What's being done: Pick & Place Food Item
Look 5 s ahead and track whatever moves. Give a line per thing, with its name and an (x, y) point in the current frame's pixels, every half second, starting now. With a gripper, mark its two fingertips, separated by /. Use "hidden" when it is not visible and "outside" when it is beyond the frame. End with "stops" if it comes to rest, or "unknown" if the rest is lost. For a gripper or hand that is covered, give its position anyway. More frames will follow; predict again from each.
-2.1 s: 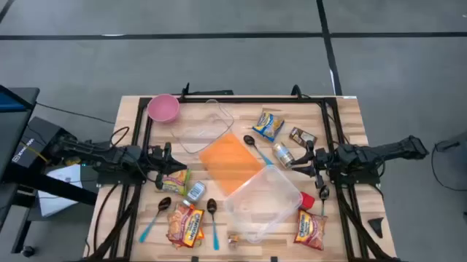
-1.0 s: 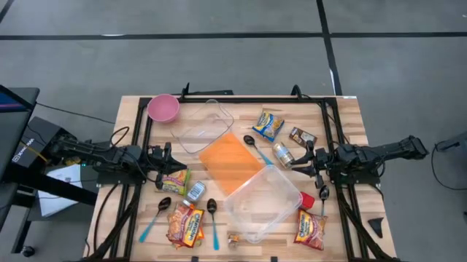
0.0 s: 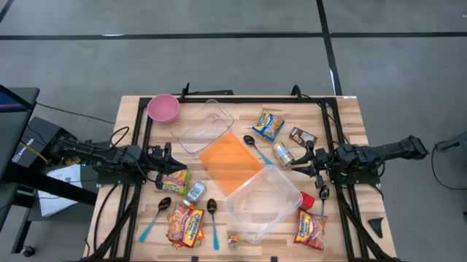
robot's left gripper: (187, 167)/(187, 167) (185, 164)/(185, 164) (185, 160)/(185, 160) (182, 150)/(182, 150) (167, 137)/(167, 137) (162, 120)/(162, 120) (160, 92)/(164, 98) (165, 92)/(174, 100) (178, 99)/(186, 107) stops
robot's right gripper: (291, 169)/(290, 164) (291, 169)/(290, 164) (291, 167)/(291, 163) (304, 144)/(302, 141) (313, 131)/(310, 129) (327, 120)/(325, 117) (322, 113)/(321, 110) (310, 113)/(312, 110) (309, 116)/(313, 114) (307, 115)/(314, 110) (304, 122)/(313, 115)

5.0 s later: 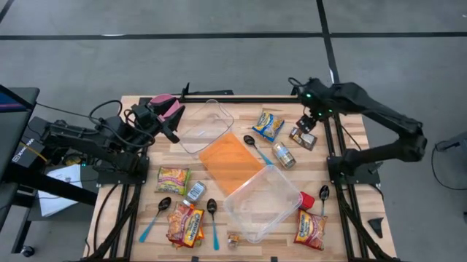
small brown snack packet: (303, 138) (303, 138) (303, 138) (303, 138) (303, 138) (302, 138) (297, 139) (290, 139) (274, 131) (252, 141) (239, 160)
robot's right gripper: (304, 122)/(313, 115) (305, 131)/(314, 126) (305, 136)/(314, 132) (305, 140)/(314, 137) (304, 139)/(313, 136) (306, 147)/(316, 145) (305, 147)/(309, 146) (302, 145)/(302, 145) (283, 127)/(284, 127) (263, 143)/(263, 142) (243, 159)/(243, 159)

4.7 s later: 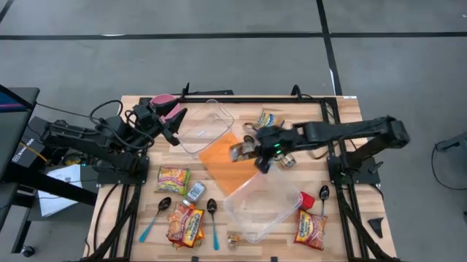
small brown snack packet: (243, 151) (236, 166) (240, 170) (242, 174) stops
robot's left gripper: (181, 100)/(187, 108) (184, 102)/(190, 111) (185, 103)/(191, 112) (185, 103)/(191, 112) (185, 103)/(191, 112) (185, 103)/(191, 113) (194, 122)/(198, 132) (179, 194)/(178, 200) (160, 212)/(160, 218) (188, 221)/(182, 233) (188, 220)/(183, 230)
robot's right gripper: (250, 154)/(250, 154) (247, 164)/(247, 164) (251, 166)/(252, 165) (253, 164)/(254, 160) (256, 153)/(258, 149) (268, 134)/(271, 130) (276, 128)/(279, 124) stops

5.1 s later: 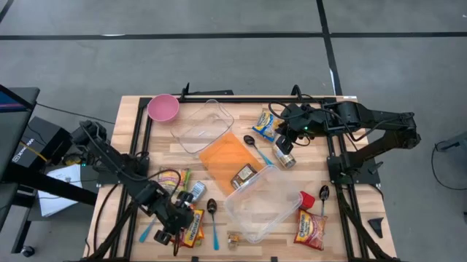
red Munchies snack bag: (185, 225) (185, 225) (184, 225) (192, 212) (205, 192) (227, 176) (262, 173) (281, 179) (279, 185) (276, 189) (272, 193)
robot's left gripper: (187, 222)/(183, 231) (188, 218)/(185, 226) (186, 218)/(183, 224) (183, 219)/(183, 219) (196, 199)/(196, 199) (227, 164)/(227, 164) (258, 162)/(258, 162) (282, 173)/(282, 173) (277, 182)/(277, 182) (275, 186)/(275, 186) (275, 188)/(275, 188)
robot's right gripper: (276, 130)/(279, 126) (276, 130)/(279, 126) (276, 130)/(279, 126) (275, 130)/(278, 126) (278, 128)/(281, 124) (291, 115)/(295, 112) (300, 114)/(303, 110) (313, 118)/(316, 114) (322, 117)/(324, 113) stops

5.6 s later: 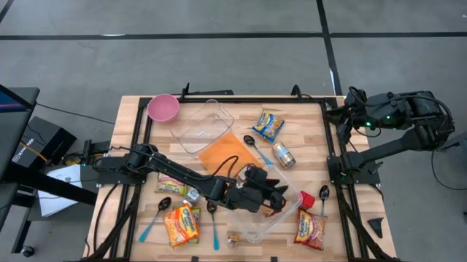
orange Cheetos bag: (181, 226) (181, 226) (181, 226) (181, 226) (181, 226) (181, 226) (181, 226) (184, 225) (189, 223) (196, 222) (215, 223)
robot's left gripper: (281, 181)/(288, 186) (287, 181)/(290, 193) (233, 196)/(235, 204) (222, 200)/(224, 208) (186, 223)/(188, 229) (174, 225)/(176, 230) (177, 222)/(179, 228) (182, 222)/(183, 228) (182, 225)/(182, 225) (195, 219)/(195, 219) (210, 220)/(210, 220)
robot's right gripper: (323, 117)/(325, 113) (323, 117)/(325, 113) (327, 116)/(329, 112) (328, 114)/(330, 110) (329, 115)/(331, 111) (330, 115)/(332, 111) stops

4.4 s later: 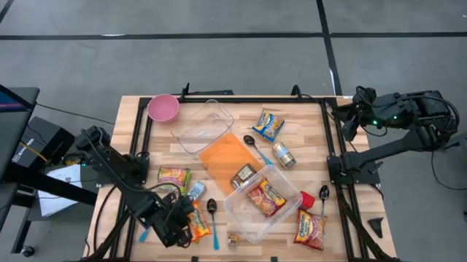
orange Cheetos bag: (193, 222) (211, 223) (230, 212) (249, 188) (258, 198) (254, 206) (256, 207) (255, 209) (252, 212) stops
robot's left gripper: (191, 220)/(191, 220) (207, 217)/(207, 217) (229, 211)/(229, 211) (245, 184)/(245, 184) (260, 198)/(260, 198) (251, 204)/(251, 204) (255, 207)/(255, 207) (251, 210)/(251, 210) (250, 210)/(251, 211) (254, 209)/(257, 212) (237, 246)/(238, 246)
robot's right gripper: (331, 113)/(333, 109) (332, 113)/(335, 109) (337, 110)/(340, 107) (340, 109)/(343, 105) stops

